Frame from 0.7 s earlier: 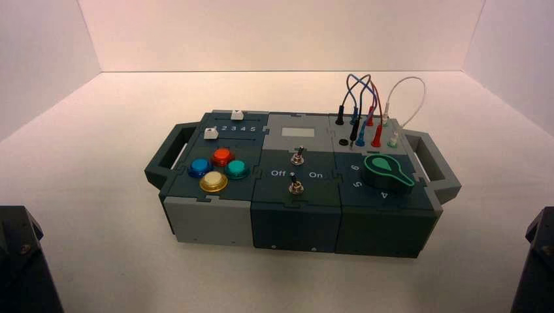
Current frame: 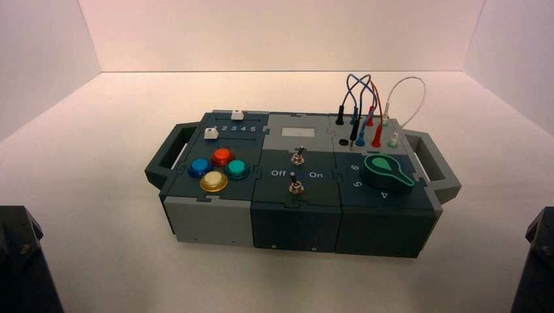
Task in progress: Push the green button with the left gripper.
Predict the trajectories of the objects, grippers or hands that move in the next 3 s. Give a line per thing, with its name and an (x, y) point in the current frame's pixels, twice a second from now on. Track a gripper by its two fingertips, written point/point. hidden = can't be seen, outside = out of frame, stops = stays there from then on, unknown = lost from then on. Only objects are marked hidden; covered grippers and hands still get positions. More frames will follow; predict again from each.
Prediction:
left gripper: outside (204, 49)/(209, 47) (219, 85)/(226, 82) (226, 130)/(232, 130) (230, 151)/(236, 151) (240, 162)/(246, 161) (247, 168)/(253, 167)

